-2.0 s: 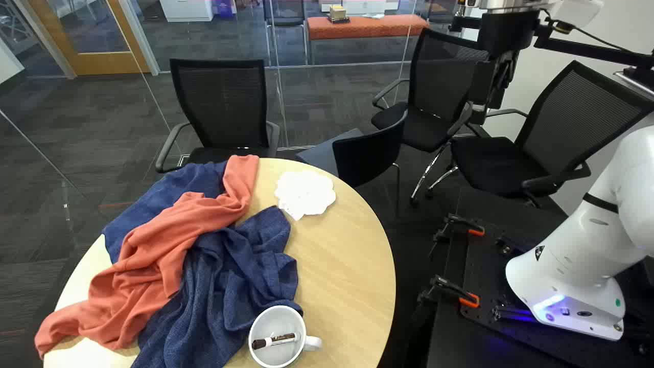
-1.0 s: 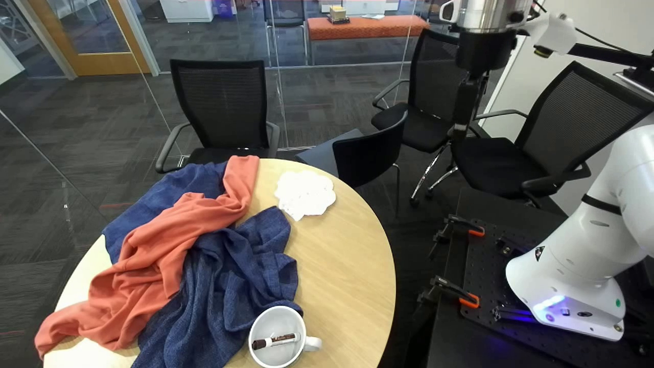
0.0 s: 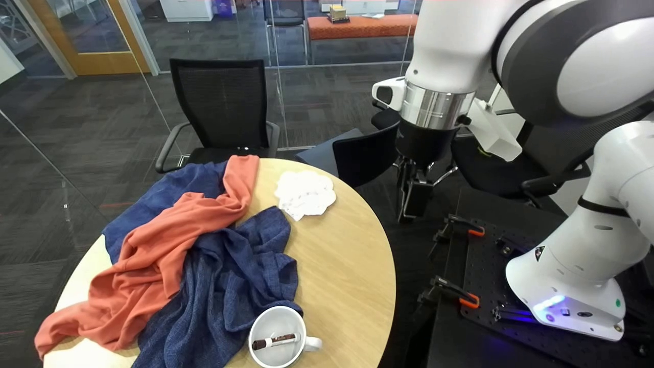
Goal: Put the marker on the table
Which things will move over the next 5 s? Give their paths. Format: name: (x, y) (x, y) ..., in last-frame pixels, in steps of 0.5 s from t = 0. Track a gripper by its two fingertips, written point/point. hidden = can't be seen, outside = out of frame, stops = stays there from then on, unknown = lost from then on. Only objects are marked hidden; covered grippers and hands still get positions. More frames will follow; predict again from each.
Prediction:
gripper: (399, 187)/(403, 220) (392, 185)/(396, 219) (359, 200)/(368, 239) (338, 245)/(355, 294) (317, 272)/(336, 328) (300, 282)/(317, 336) (281, 287)/(294, 339) (279, 288)/(292, 339) (286, 295)/(300, 343) (281, 310)/(295, 351) (276, 321)/(283, 342)

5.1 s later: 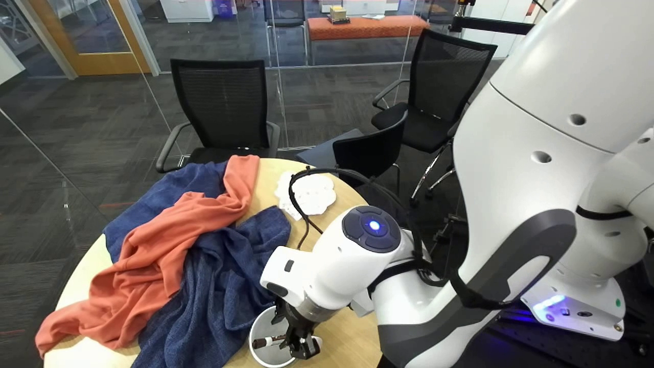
white marker with dark cap: (274, 340) (274, 340) (274, 340) (274, 340) (274, 340) (274, 339) (274, 338) (268, 304) (267, 274) (289, 262) (311, 251)
gripper: (275, 320)/(283, 342) (279, 320)/(287, 341) (281, 323)/(289, 343) (278, 325)/(286, 345) (273, 328)/(279, 347) (272, 330)/(276, 345) (271, 332)/(273, 340) (262, 319)/(264, 328) (260, 262)/(261, 271) (283, 228)/(283, 235) (306, 240)/(306, 247)

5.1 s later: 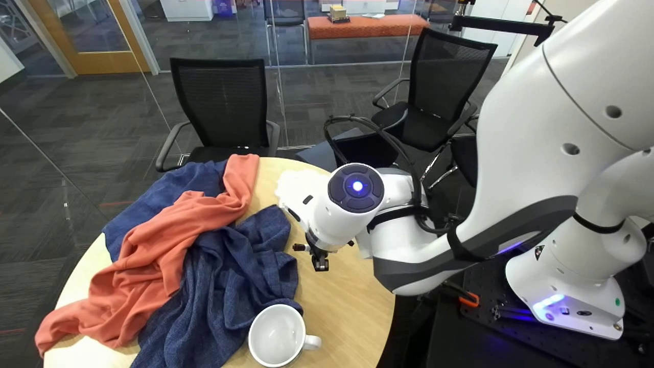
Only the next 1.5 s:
white marker with dark cap: (317, 248) (323, 261) (330, 273) (333, 281)
gripper: (312, 244)/(312, 251) (325, 261)/(325, 268) (326, 269)/(326, 276) (331, 278)/(331, 285)

